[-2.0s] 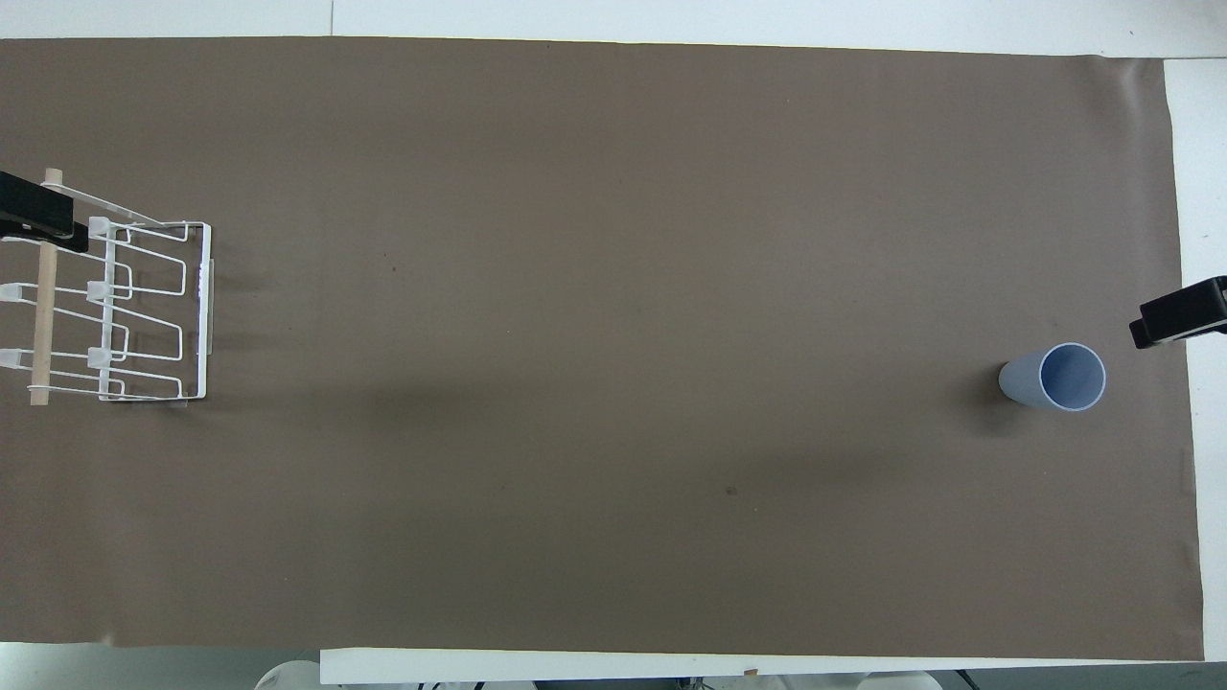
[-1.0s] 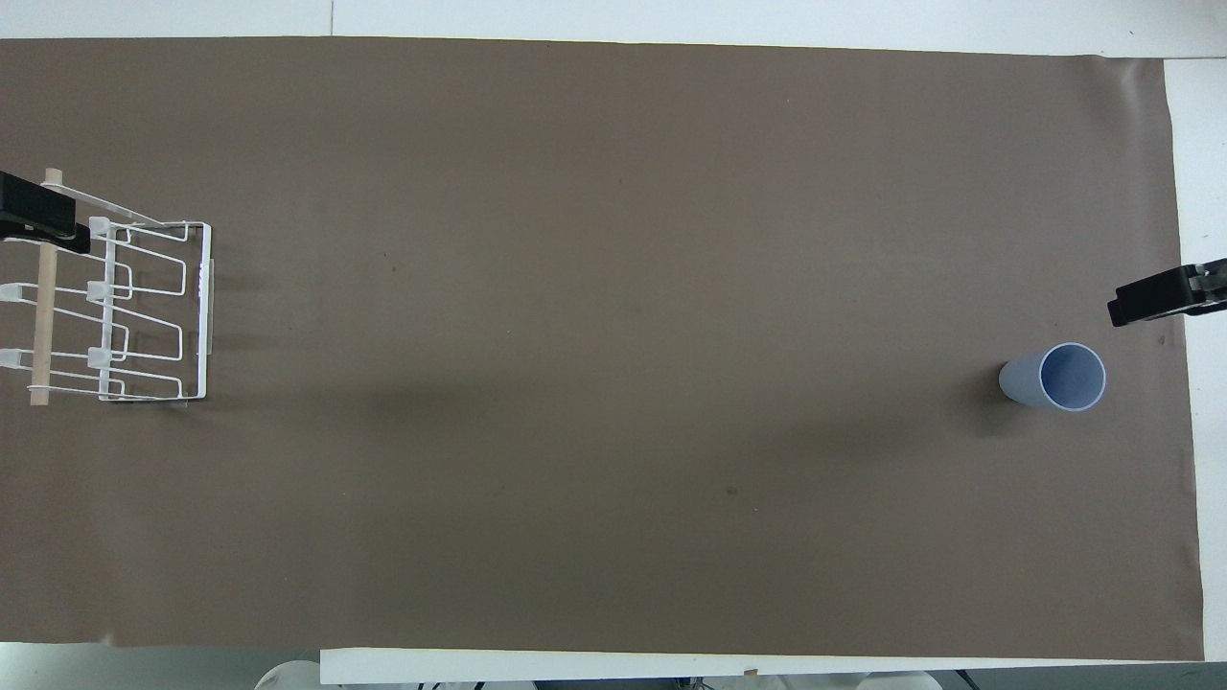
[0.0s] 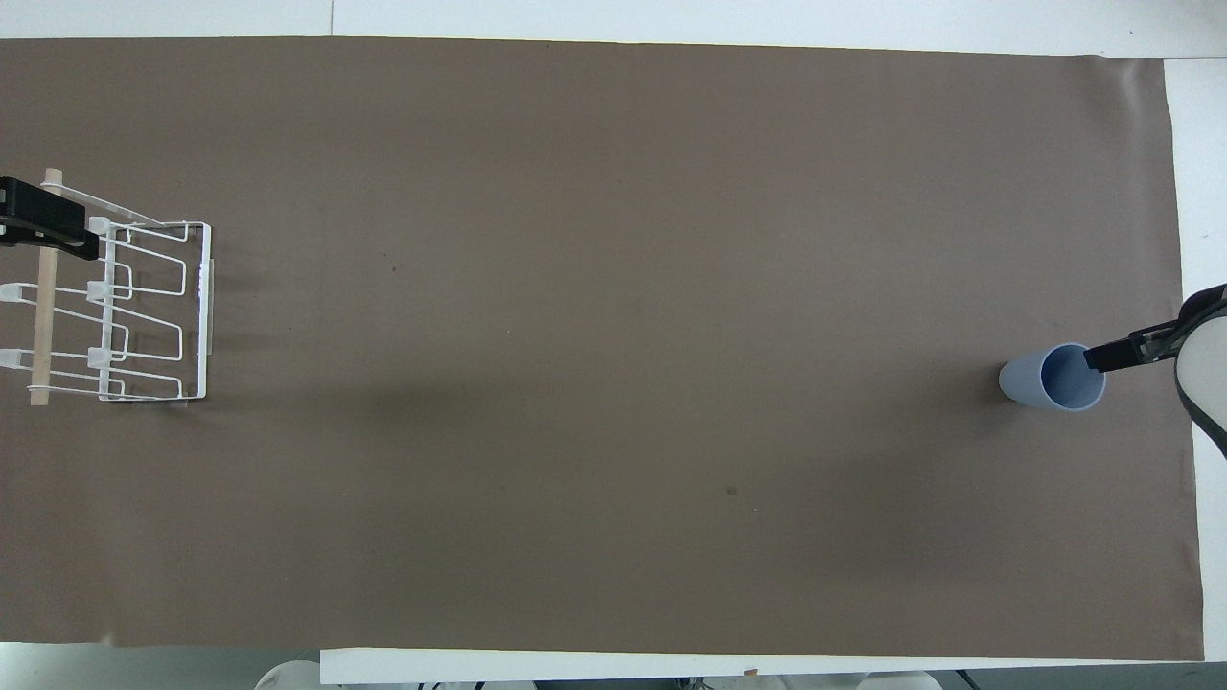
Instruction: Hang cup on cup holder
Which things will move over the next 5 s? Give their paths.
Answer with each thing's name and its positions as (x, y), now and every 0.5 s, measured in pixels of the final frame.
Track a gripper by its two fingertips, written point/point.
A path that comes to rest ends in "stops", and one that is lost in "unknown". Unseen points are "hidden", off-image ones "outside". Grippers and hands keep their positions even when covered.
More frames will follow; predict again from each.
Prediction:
blue plastic cup: (1053, 378) (1053, 378) (1053, 378) (1053, 376) (1058, 361) (951, 334) (799, 311) (664, 295) (566, 299) (530, 311) (528, 309)
robot's left gripper: (84, 246)/outside (86, 249)/outside (87, 251)/outside (97, 270)/outside (108, 281)/(6, 322) (235, 252)/(168, 331) (400, 237)/(373, 341) (495, 246)/(479, 352) (534, 241)/(527, 349) (572, 263)/(562, 365) (565, 268)/(557, 354)
robot's right gripper: (1164, 337)/(1092, 358) (1137, 338)/(1072, 358) (1112, 352)/(1062, 368) (1078, 368)/(1073, 369) (1087, 353)/(1084, 354) (965, 335)/(964, 335) (779, 318)/(777, 318) (660, 304)/(659, 302) (579, 326)/(577, 325) (557, 334)/(555, 332) (560, 332)/(557, 330)

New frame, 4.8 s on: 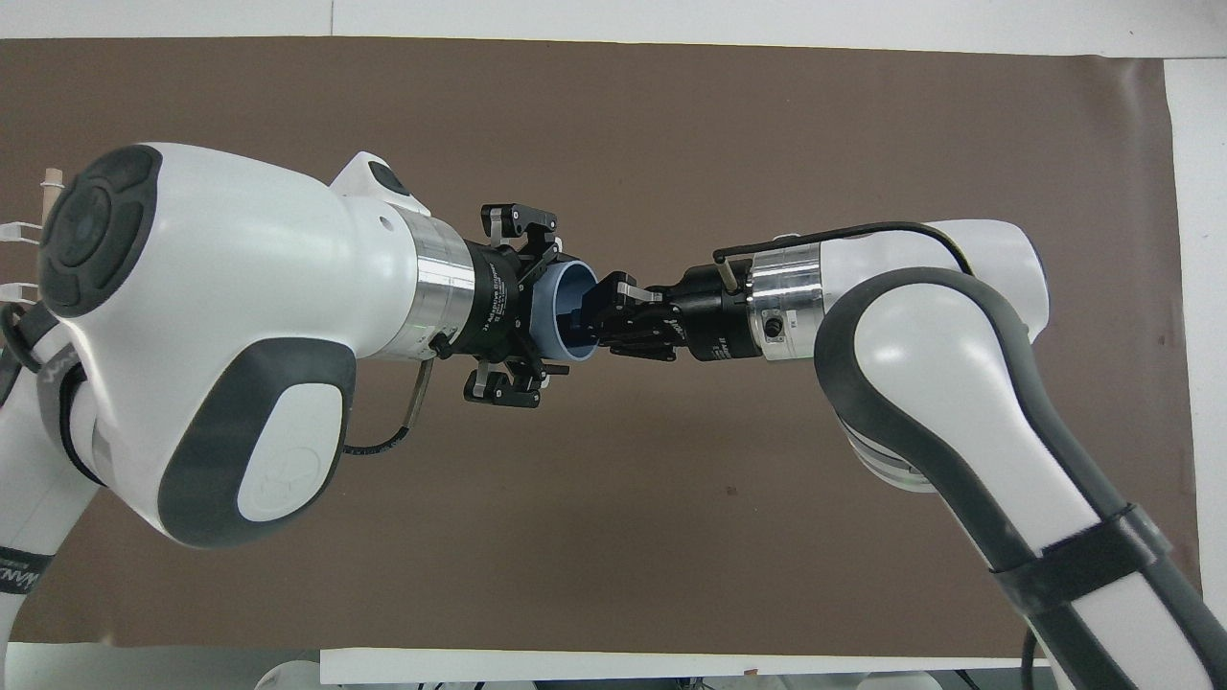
blue plastic cup: (531, 309) (524, 310) (488, 308) (378, 297) hidden (103, 198) (50, 190) (58, 205) (65, 207) hidden (134, 245)
robot's left gripper: (565, 264)/(556, 362) (565, 268)/(557, 354) (518, 272)/(507, 355) (355, 264)/(330, 338) (242, 247)/(209, 303) (104, 175)/(75, 236) (67, 176)/(41, 239) (67, 195)/(44, 257) (81, 178)/(53, 249) (91, 170)/(66, 247) (11, 204)/outside
robot's right gripper: (559, 332)/(557, 330) (561, 331)/(556, 328) (656, 290)/(613, 261) (877, 265)/(815, 249) (1114, 264)/(1018, 264) outside/(1128, 274) outside/(1117, 328) (1223, 353)/(1110, 358) outside/(1133, 361) outside/(1126, 362) outside/(1122, 363)

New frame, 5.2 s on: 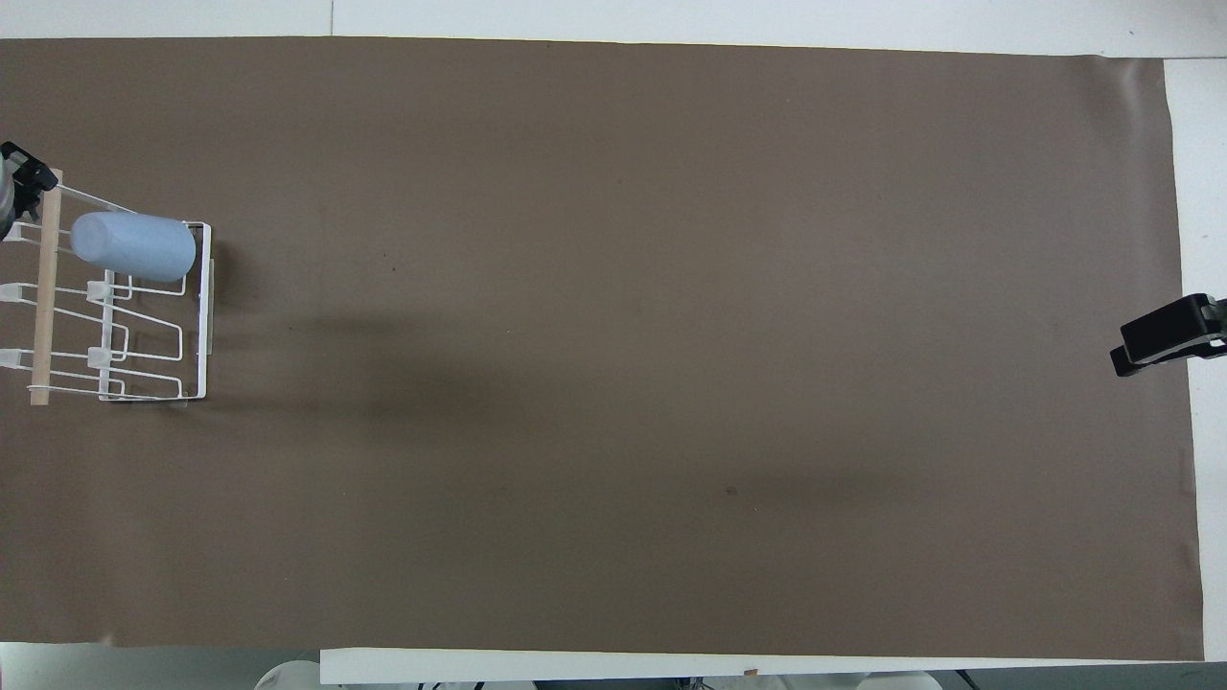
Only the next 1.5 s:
robot's left gripper: (17, 213)/outside (102, 210)/outside (104, 258)/outside (86, 261)/outside

